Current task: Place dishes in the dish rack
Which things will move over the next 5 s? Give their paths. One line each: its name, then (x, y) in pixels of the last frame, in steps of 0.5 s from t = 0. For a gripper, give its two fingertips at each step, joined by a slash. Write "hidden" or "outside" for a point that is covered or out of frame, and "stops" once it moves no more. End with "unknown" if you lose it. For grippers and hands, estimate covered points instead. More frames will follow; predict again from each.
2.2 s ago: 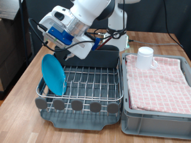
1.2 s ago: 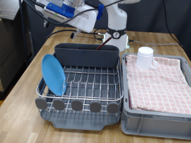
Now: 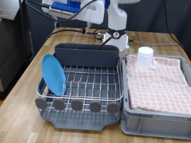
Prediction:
gripper: (58, 28)/(81, 33) (63, 25)/(87, 30) (92, 20)/(115, 21) (118, 19)/(139, 19) (125, 17)/(145, 17) (150, 10)/(170, 11) (163, 13)/(182, 13) (164, 22)/(180, 20) (162, 30)/(176, 27) (163, 32)/(176, 29) (163, 37)/(175, 32)

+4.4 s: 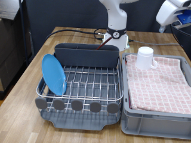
gripper: (162, 31)/(176, 28) (163, 36)/(176, 32) (163, 39)/(175, 34) (164, 40)/(175, 35) (165, 39)/(177, 34) (169, 45)/(179, 39) (165, 54)/(175, 48) (164, 57)/(173, 50) (164, 64)/(172, 56) (160, 67)/(167, 59) (156, 68)/(163, 61)

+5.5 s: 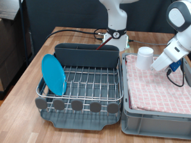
white mug: (146, 58) (146, 58) (147, 57) (150, 54) (152, 51) (154, 47) (147, 51) (140, 56) (135, 59) (130, 62) (125, 68)
gripper: (152, 69)/(159, 61) (153, 67)/(157, 64) (155, 66)/(156, 65) (159, 63)/(159, 62) (165, 57)/(165, 56) (167, 52)/(168, 51) (161, 56)/(162, 56) (148, 60)/(150, 60) (145, 63)/(147, 63) (140, 64)/(142, 64) (134, 73)/(136, 73)

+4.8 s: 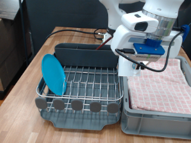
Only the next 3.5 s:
white mug: (127, 64) (122, 74) (118, 84) (114, 94) (112, 102) (112, 106) (112, 111) (111, 115)
gripper: (137, 69)/(139, 69) (130, 79)/(132, 79) (124, 90)/(126, 90) (120, 101)/(123, 101) (119, 109)/(121, 108) (120, 114)/(122, 113) (120, 115)/(123, 114) (115, 113)/(133, 111)

